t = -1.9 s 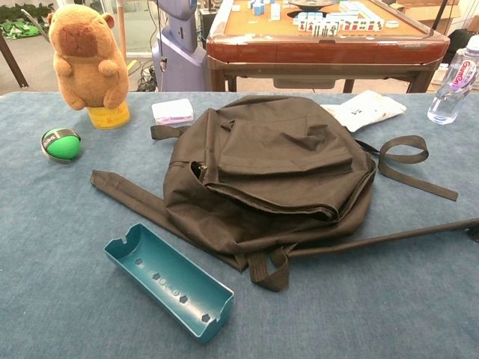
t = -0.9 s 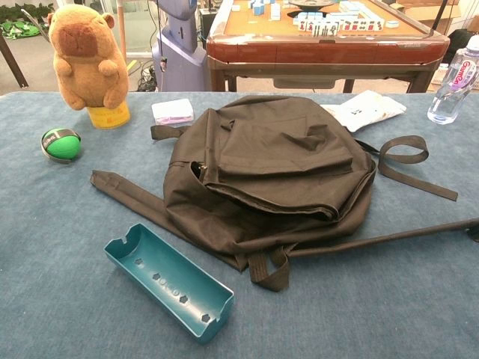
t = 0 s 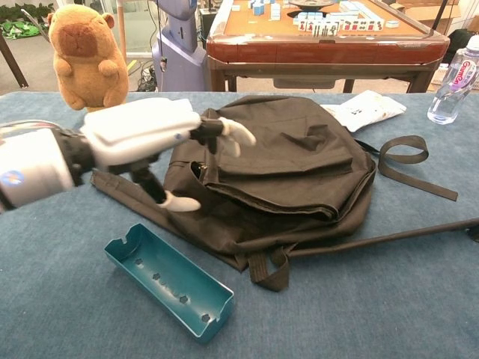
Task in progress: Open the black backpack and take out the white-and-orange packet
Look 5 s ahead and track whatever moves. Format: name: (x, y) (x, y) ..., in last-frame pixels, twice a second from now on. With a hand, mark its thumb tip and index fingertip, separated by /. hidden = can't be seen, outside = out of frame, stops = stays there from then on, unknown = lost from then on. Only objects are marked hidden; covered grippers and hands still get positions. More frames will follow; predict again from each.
black backpack: (268, 175) (268, 175) (268, 175) (268, 175) (269, 166) (268, 157) (266, 150) stops
left robot hand: (199, 206)/(254, 143) (248, 212)/(298, 161) (266, 195)/(300, 159) (264, 172)/(276, 167) (254, 104)/(265, 96) (244, 65)/(254, 55) (231, 55)/(240, 44) (229, 53)/(235, 41) (230, 51)/(236, 40) (228, 53)/(234, 41) (225, 53)/(231, 41)
right robot hand: outside outside outside outside outside (392, 212)/(358, 184) (340, 208)/(317, 186) (291, 207)/(276, 180) (286, 207)/(273, 177) (288, 207)/(276, 177) (287, 201)/(276, 172)

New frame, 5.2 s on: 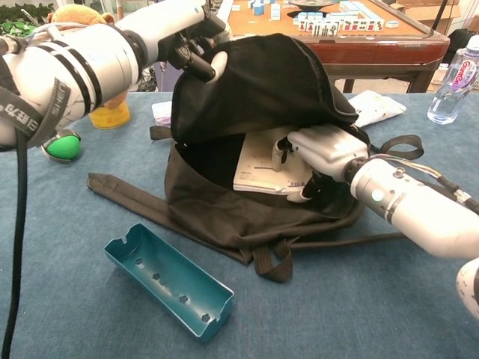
black backpack: (265, 145) (264, 143) (264, 137) (263, 138) (263, 145) (263, 161) (266, 172) stops
white-and-orange packet: (278, 159) (276, 144) (276, 139) (272, 137) (294, 127) (336, 60) (353, 41) (296, 91) (262, 158) (255, 180) (255, 179)
left robot hand: (224, 53)/(230, 41) (221, 51)/(227, 40) (217, 46)/(223, 34) (206, 45)/(212, 33) (197, 60)/(207, 49) (178, 95)/(199, 77) (142, 130)/(177, 68) (111, 118)/(142, 56) (91, 118)/(121, 56) (43, 110)/(70, 46) outside
right robot hand: (287, 197)/(276, 169) (284, 161)/(276, 153) (286, 142)/(281, 139) (277, 131)/(271, 126) (299, 99)/(289, 93) outside outside (290, 48)/(284, 42) (305, 165)/(254, 92) (418, 163)/(364, 86) outside

